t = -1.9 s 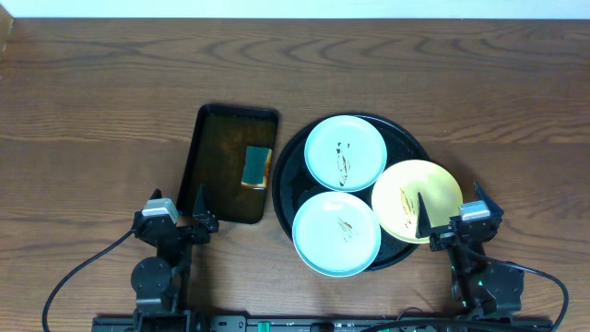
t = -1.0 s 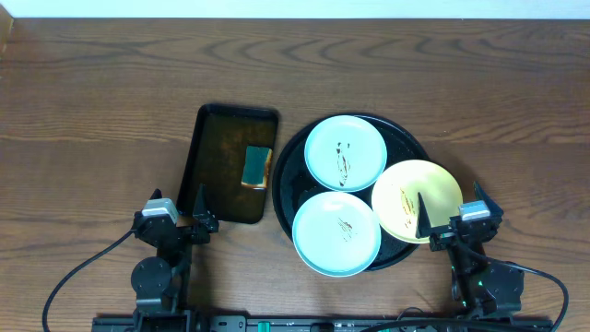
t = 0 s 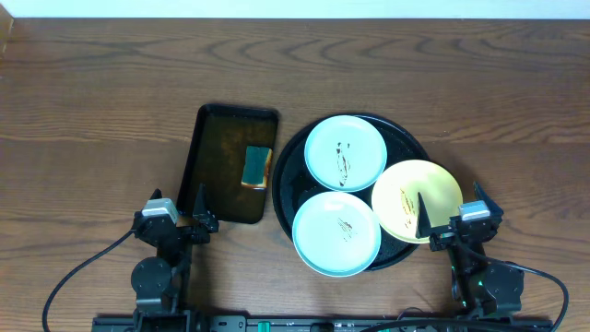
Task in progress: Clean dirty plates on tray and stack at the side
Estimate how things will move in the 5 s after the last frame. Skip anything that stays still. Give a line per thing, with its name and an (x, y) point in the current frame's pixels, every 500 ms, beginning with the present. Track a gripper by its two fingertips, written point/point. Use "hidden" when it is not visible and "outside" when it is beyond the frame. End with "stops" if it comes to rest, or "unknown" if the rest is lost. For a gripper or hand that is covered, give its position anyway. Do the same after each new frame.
robot's left gripper: (160, 192)/(201, 187) (160, 192)/(201, 187) (160, 192)/(201, 187) (161, 197)/(202, 190) (159, 173)/(201, 165) (159, 153)/(201, 145) (204, 136)/(243, 136) (231, 156)/(261, 160) (240, 165)/(264, 168) (244, 164)/(263, 166) (253, 167)/(259, 167)
robot's right gripper: (419, 194)/(471, 184) (419, 194)/(471, 184) (420, 194)/(471, 184) (428, 197)/(478, 195) (434, 190)/(486, 193) (423, 177)/(472, 179) (448, 174)/(498, 185) stops

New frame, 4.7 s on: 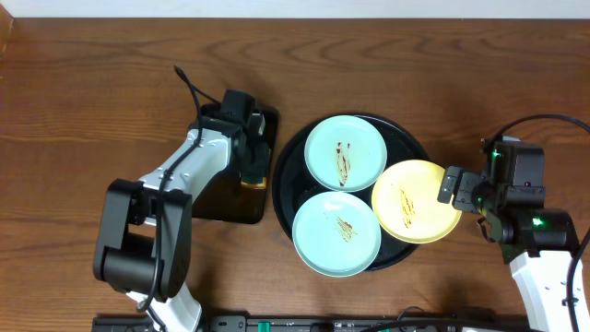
green and orange sponge: (256, 167) (253, 165) (249, 163) (247, 163) (247, 163) (247, 163) (247, 163) (249, 160) (255, 152) (246, 128) (263, 133)
yellow plate: (417, 201) (417, 201) (417, 201) (419, 201) (423, 199) (421, 199) (420, 199) (417, 194) (413, 183) (413, 183) (410, 188)
light blue plate with long smear: (346, 153) (346, 153) (346, 153) (346, 153) (346, 153) (346, 153) (346, 153) (343, 154) (336, 155) stops
robot's left gripper: (246, 166)/(264, 168) (253, 167)/(254, 167) (245, 158)/(247, 158) (245, 161)/(246, 161) (245, 161)/(246, 161) (245, 161)/(246, 161) (245, 161)/(246, 161) (245, 161)/(247, 161) (251, 150)/(253, 150) (237, 121)/(239, 121) (254, 136)/(256, 136)
robot's right gripper: (447, 176)/(498, 188) (447, 177)/(498, 188) (444, 176)/(483, 184) (436, 188)/(458, 192) (433, 191)/(456, 196) (449, 161)/(483, 168) (447, 188)/(465, 195) (453, 192)/(455, 193) (454, 192)/(454, 192) (454, 193)/(454, 193) (450, 202)/(450, 202)

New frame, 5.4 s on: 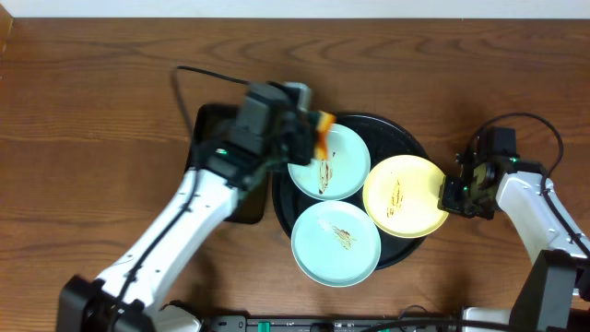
green and orange sponge: (321, 136) (399, 169) (407, 189) (404, 196) (404, 189) (399, 183) (391, 198) (391, 206) (376, 180) (320, 162) (258, 150)
robot's left gripper: (320, 138)/(322, 138) (396, 170)/(398, 170) (410, 194)/(411, 194) (387, 191)/(389, 191) (396, 168)/(397, 168) (393, 181)/(394, 182) (384, 206)/(385, 206) (394, 204)/(395, 204) (374, 173)/(376, 174) (317, 158)/(319, 158) (245, 144)/(247, 144)

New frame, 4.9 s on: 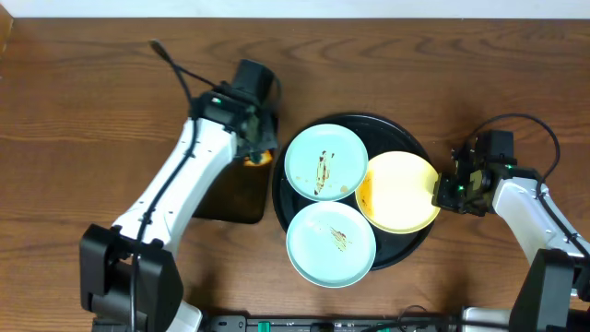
green and orange sponge: (259, 149) (252, 150) (252, 150) (252, 150) (252, 150) (252, 150) (249, 150) (247, 150) (243, 150) (227, 145) (226, 149)
yellow plate: (397, 193) (429, 168) (426, 166) (412, 162) (408, 167) (435, 148) (459, 156) (483, 164) (493, 167) stops
robot's left gripper: (250, 143)/(252, 143) (244, 144)/(245, 143) (244, 144)/(245, 143) (244, 144)/(245, 143) (244, 144)/(245, 143) (244, 144)/(245, 143) (244, 144)/(245, 143) (244, 143)/(245, 143) (242, 143)/(243, 143) (222, 139)/(224, 139) (223, 144)/(225, 144)
robot's right gripper: (438, 198)/(438, 198) (473, 173)/(473, 173) (467, 160)/(467, 160) (440, 151)/(440, 151) (425, 146)/(425, 146) (468, 143)/(468, 143) (546, 175)/(546, 175) (536, 184)/(545, 191) (478, 133)/(496, 142) (378, 149)/(395, 149) (367, 166)/(369, 166)

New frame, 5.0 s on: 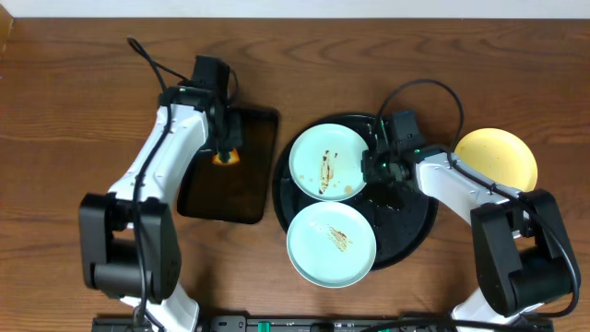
green and orange sponge: (226, 149) (240, 161) (234, 141) (229, 121) (212, 94) (226, 105) (241, 117) (255, 128) (319, 145) (331, 165) (327, 181)
light blue plate with small smear: (331, 244) (339, 251) (339, 251) (339, 251) (339, 251) (339, 251) (339, 251) (339, 251) (338, 250) (338, 250) (342, 253)
robot's left gripper: (223, 144)/(225, 144) (236, 159)/(238, 159) (243, 159)/(245, 158) (227, 120)/(228, 119) (207, 98)/(209, 98) (204, 93)/(206, 92) (227, 139)/(228, 139) (251, 128)/(252, 128) (320, 149)/(322, 149) (341, 174)/(343, 175) (306, 169)/(308, 169)

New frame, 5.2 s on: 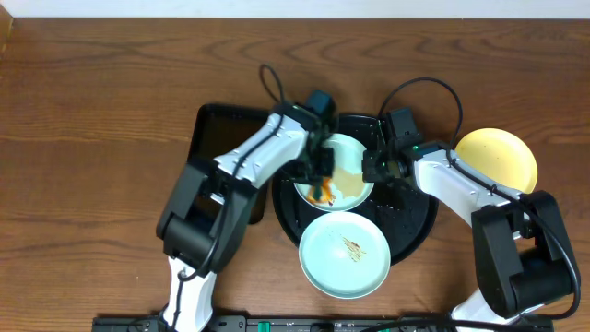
green and orange sponge: (321, 186) (341, 179) (303, 158) (265, 137) (229, 138) (236, 152) (236, 163) (226, 162) (219, 161) (228, 162) (234, 162)
light blue plate with long smear: (334, 172) (334, 172) (334, 172) (335, 172) (336, 172) (354, 161) (381, 144) (393, 144) (401, 143) (397, 144) (394, 145)
robot's left gripper: (320, 184)/(321, 184) (335, 174)/(337, 174) (298, 166)/(300, 166) (253, 131)/(255, 131) (223, 139)/(225, 139) (232, 153)/(233, 153) (232, 164)/(234, 163) (234, 163)/(235, 162) (216, 160)/(217, 159) (220, 161)/(222, 161) (224, 160)/(225, 159)
robot's right gripper: (373, 169)/(373, 169) (373, 169)/(373, 169) (373, 169)/(373, 169) (373, 169)/(380, 169) (375, 168)/(375, 168) (396, 146)/(396, 146) (435, 125)/(435, 125) (431, 123)/(431, 123) (432, 119)/(432, 119) (422, 118)/(422, 118) (424, 117)/(424, 117)

